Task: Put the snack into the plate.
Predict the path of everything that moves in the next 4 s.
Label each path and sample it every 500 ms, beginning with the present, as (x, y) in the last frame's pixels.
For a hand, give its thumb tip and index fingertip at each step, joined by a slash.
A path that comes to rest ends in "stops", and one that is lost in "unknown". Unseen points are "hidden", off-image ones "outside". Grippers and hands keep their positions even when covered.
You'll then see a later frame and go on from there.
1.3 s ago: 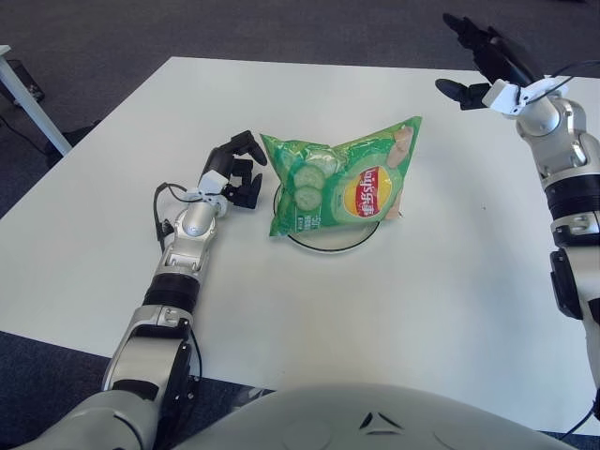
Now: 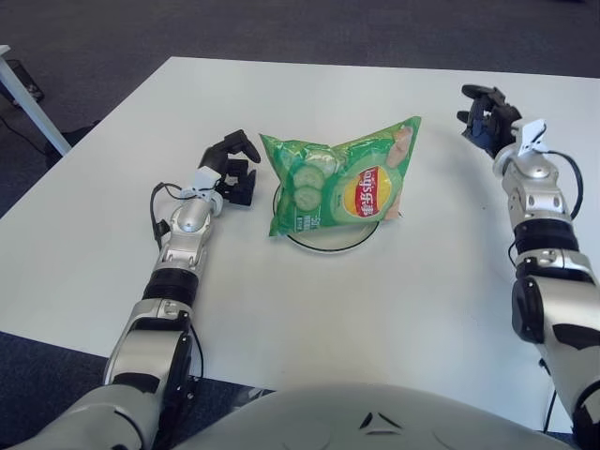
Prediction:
right robot hand: (457, 115)/(463, 89) (449, 139)/(459, 118) (439, 161)/(455, 146) (430, 169)/(448, 167) (429, 171)/(445, 175) (428, 174)/(442, 182) (427, 176)/(439, 189) stops

